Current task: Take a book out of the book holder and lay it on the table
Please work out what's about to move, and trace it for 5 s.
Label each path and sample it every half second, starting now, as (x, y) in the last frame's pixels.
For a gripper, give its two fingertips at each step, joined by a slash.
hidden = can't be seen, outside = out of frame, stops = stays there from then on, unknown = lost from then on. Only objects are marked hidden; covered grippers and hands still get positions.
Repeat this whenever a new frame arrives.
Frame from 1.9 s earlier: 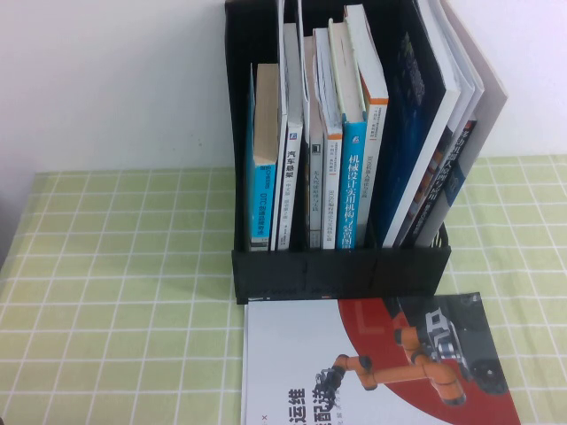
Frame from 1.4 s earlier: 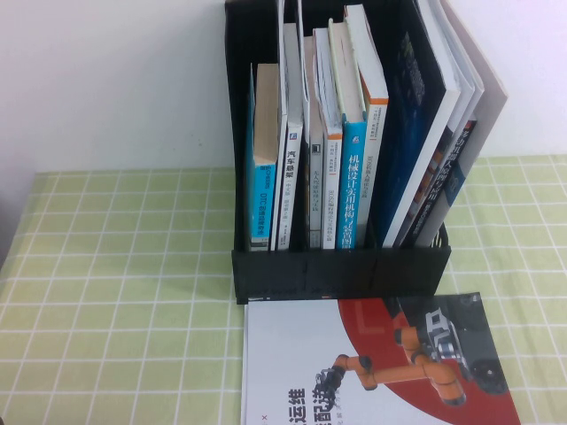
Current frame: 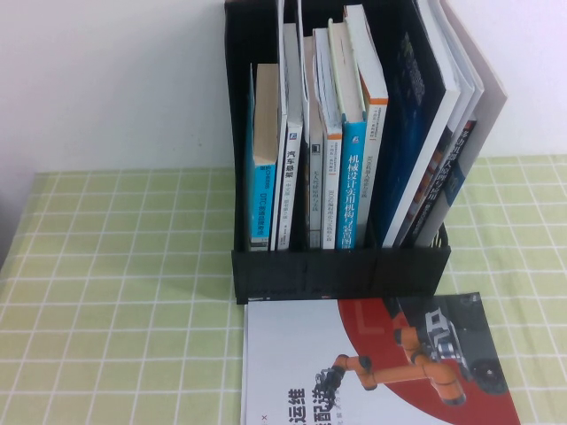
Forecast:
robot's left gripper: outside outside (58, 136)/(58, 136) (273, 56)/(273, 56) (369, 62)/(369, 62) (366, 65)/(366, 65) (368, 55)/(368, 55) (387, 43)/(387, 43) (420, 54)/(420, 54) (411, 76)/(411, 76) (408, 73)/(408, 73)
robot's right gripper: outside outside (560, 99)/(560, 99) outside (529, 89)/(529, 89) outside outside (515, 170)/(515, 170) (513, 154)/(527, 153) (510, 151)/(531, 148) (466, 162)/(486, 157)

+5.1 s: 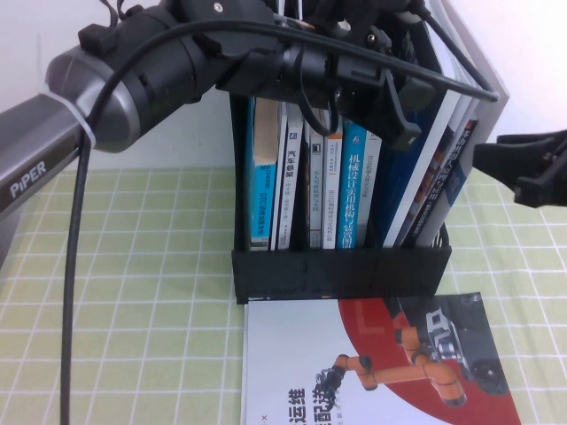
thin white booklet: (462, 120) (465, 112) (467, 107) (463, 110) (454, 117) (460, 110) (463, 96) (472, 84) (483, 132) (461, 274) (424, 351)
robot's left gripper: (407, 70)/(407, 70) (407, 68)/(407, 68) (400, 73)/(400, 73) (400, 83)/(400, 83) (399, 86)/(399, 86) (399, 86)/(399, 86) (399, 87)/(399, 87) (344, 59)/(344, 60) outside (61, 44)/(61, 44) (48, 81)/(48, 81)
robot's right gripper: (455, 159)/(476, 153) (440, 128)/(452, 126) (434, 103)/(445, 100) (423, 119)/(437, 116) (419, 166)/(433, 156) (451, 144)/(453, 143) (450, 119)/(451, 119) (474, 29)/(475, 29) outside (422, 179)/(422, 178) (333, 290)/(333, 289)

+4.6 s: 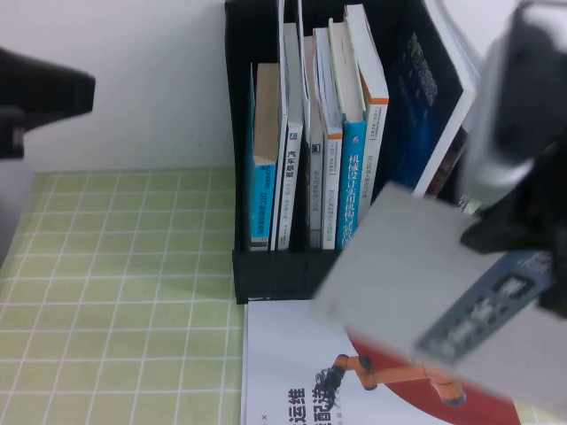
thin white booklet: (456, 303) (416, 363) (394, 388) stops
robot's left gripper: (60, 69)/(60, 69) (55, 84)/(55, 84) (72, 105)/(72, 105) (45, 193)/(45, 193) (23, 315)/(23, 315) (10, 321)/(10, 321) (33, 360)/(33, 360) outside stops
robot's right gripper: (409, 216)/(409, 215) (318, 318)/(318, 317) (276, 396)/(279, 365) outside/(244, 413) (387, 241)/(387, 240) (459, 344)/(459, 344) (445, 371)/(445, 371) (431, 388)/(432, 388) (442, 376)/(442, 376) outside outside

